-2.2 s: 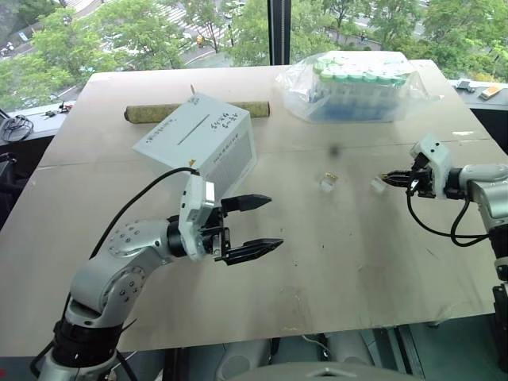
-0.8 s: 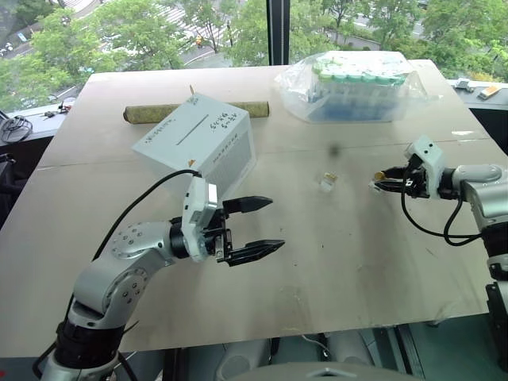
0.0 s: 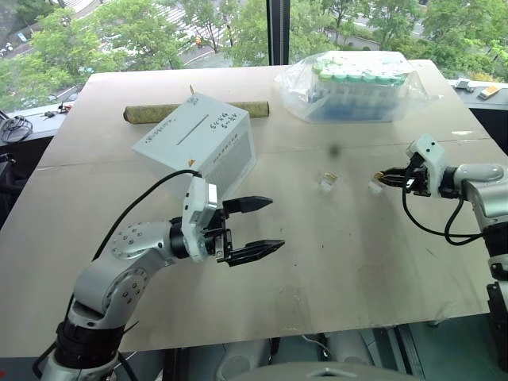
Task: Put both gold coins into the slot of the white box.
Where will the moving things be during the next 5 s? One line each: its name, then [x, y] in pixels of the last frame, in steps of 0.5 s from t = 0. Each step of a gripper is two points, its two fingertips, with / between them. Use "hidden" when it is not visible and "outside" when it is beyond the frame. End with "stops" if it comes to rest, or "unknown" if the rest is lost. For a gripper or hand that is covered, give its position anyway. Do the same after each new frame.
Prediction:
gold coin: [379, 177] [380, 177] [381, 177] [381, 177] [381, 177] [382, 136] [351, 121] [328, 121] [328, 122] [331, 123] [333, 124]
left gripper: [273, 201]/[285, 242] [273, 201]/[285, 242] [271, 197]/[285, 237] [270, 196]/[286, 235] [272, 198]/[287, 237] [279, 169]/[296, 203] [299, 133]/[311, 154] [315, 120]/[320, 131] [320, 121]/[326, 131] [324, 121]/[329, 128] [326, 123]/[329, 127]
right gripper: [380, 172]/[377, 179] [379, 171]/[377, 178] [379, 170]/[377, 176] [379, 169]/[377, 175] [378, 170]/[377, 174] [382, 128]/[382, 133] [353, 109]/[352, 117] [330, 106]/[330, 116] [329, 108]/[329, 118] [333, 108]/[333, 117] [334, 109]/[335, 119]

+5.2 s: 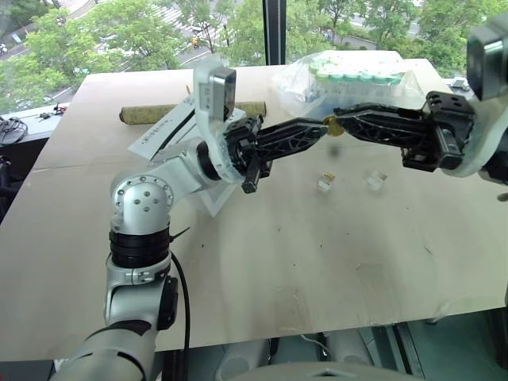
gold coin: [333, 125] [333, 128] [334, 129] [335, 129] [336, 127] [335, 129] [337, 127] [331, 118] [234, 76] [176, 113] [184, 124]
left gripper: [326, 124]/[329, 128] [328, 125]/[330, 129] [329, 125]/[331, 130] [330, 127]/[333, 132] [331, 126]/[334, 132] [332, 125]/[337, 132] [335, 129]/[337, 133] [329, 123]/[332, 125] [234, 78]/[237, 81] [178, 115]/[179, 117] [184, 125]/[187, 127]
right gripper: [334, 110]/[335, 120] [333, 112]/[335, 121] [333, 113]/[335, 122] [334, 112]/[336, 121] [336, 111]/[337, 121] [334, 114]/[335, 125] [337, 108]/[338, 118] [335, 102]/[333, 131] [350, 91]/[332, 143] [330, 100]/[312, 144] [328, 110]/[310, 156]

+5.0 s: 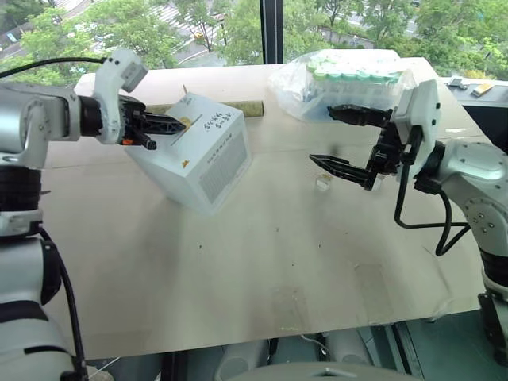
gold coin: [327, 176] [327, 176] [326, 176] [325, 176] [325, 175] [326, 174] [327, 172] [324, 162] [311, 168] [298, 175] [296, 177]
left gripper: [184, 125]/[187, 127] [197, 131]/[199, 133] [212, 151]/[221, 163] [228, 172]/[242, 192] [241, 192]/[260, 219] [243, 191]/[261, 218] [244, 191]/[262, 217] [253, 187]/[269, 209] [273, 177]/[282, 192] [293, 167]/[296, 176] [293, 170]/[295, 176]
right gripper: [328, 110]/[310, 156] [333, 112]/[313, 158] [332, 132]/[316, 165] [331, 152]/[319, 172] [331, 168]/[321, 179] [330, 168]/[322, 176] [329, 168]/[324, 174] [326, 160]/[322, 164] [314, 165]/[310, 171] [302, 170]/[298, 178] [301, 171]/[296, 181]

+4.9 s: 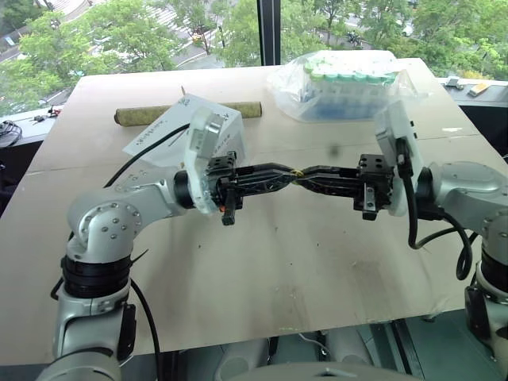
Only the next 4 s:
gold coin: [296, 177] [296, 179] [297, 172] [230, 95] [181, 115] [182, 125] [187, 128] [191, 127] hidden
left gripper: [293, 170]/[295, 176] [294, 173]/[295, 176] [294, 168]/[295, 171] [227, 91]/[229, 94] [181, 111]/[183, 113] [182, 122]/[183, 124] [187, 125]/[189, 127] [198, 123]/[199, 125] [211, 117]/[213, 120]
right gripper: [301, 171]/[296, 181] [301, 171]/[296, 181] [305, 153]/[294, 197] [342, 133]/[326, 183] [358, 131]/[342, 183] [355, 134]/[341, 192] [353, 135]/[339, 195] [355, 135]/[340, 194] [356, 140]/[341, 197]

